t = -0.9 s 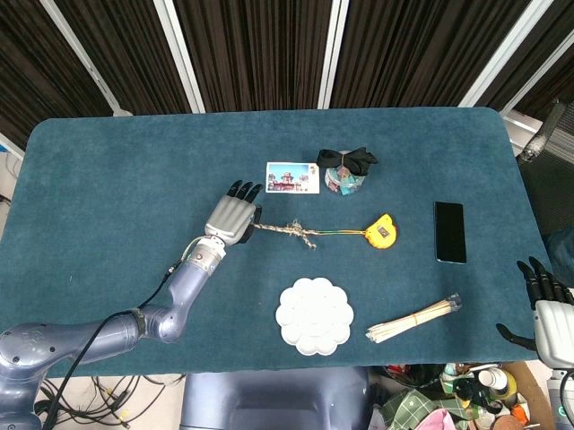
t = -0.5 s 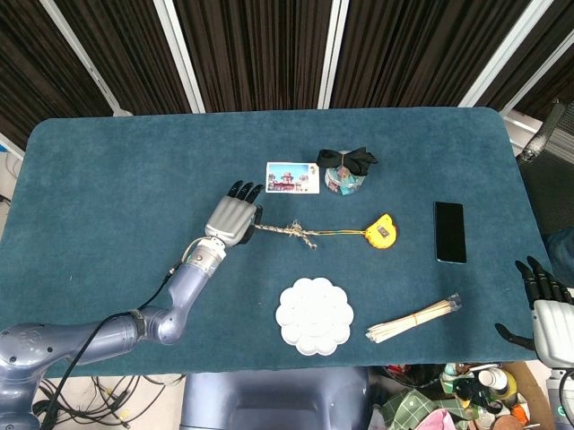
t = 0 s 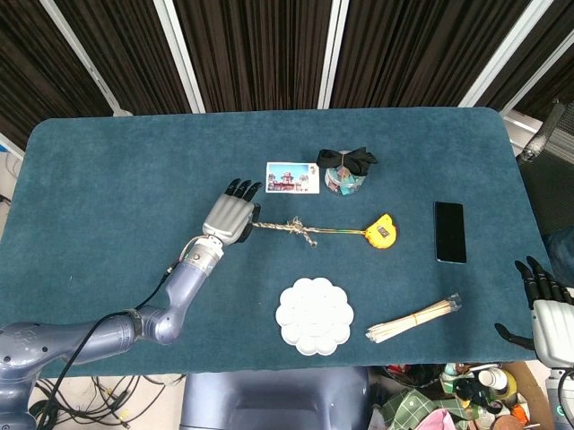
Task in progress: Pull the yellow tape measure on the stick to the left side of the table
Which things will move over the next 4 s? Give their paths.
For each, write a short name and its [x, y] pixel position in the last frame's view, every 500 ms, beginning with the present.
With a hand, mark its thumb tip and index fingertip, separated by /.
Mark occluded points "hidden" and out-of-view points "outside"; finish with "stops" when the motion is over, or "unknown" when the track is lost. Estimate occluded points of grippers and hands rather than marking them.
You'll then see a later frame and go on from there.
yellow tape measure: [381, 233] [371, 233] [337, 233] [270, 237] [204, 250] [157, 266] [134, 275] stops
knotted braided rope: [288, 228] [277, 226] [244, 222] [174, 229] [99, 255] [48, 276] [46, 282] [93, 280] [93, 280]
left robot hand: [252, 225]/[255, 220] [239, 222]/[242, 218] [203, 217]/[206, 213] [131, 223]/[134, 218] [62, 251]/[65, 246] outside [18, 274]/[21, 257] [90, 262]/[97, 203] [91, 262]/[93, 201]

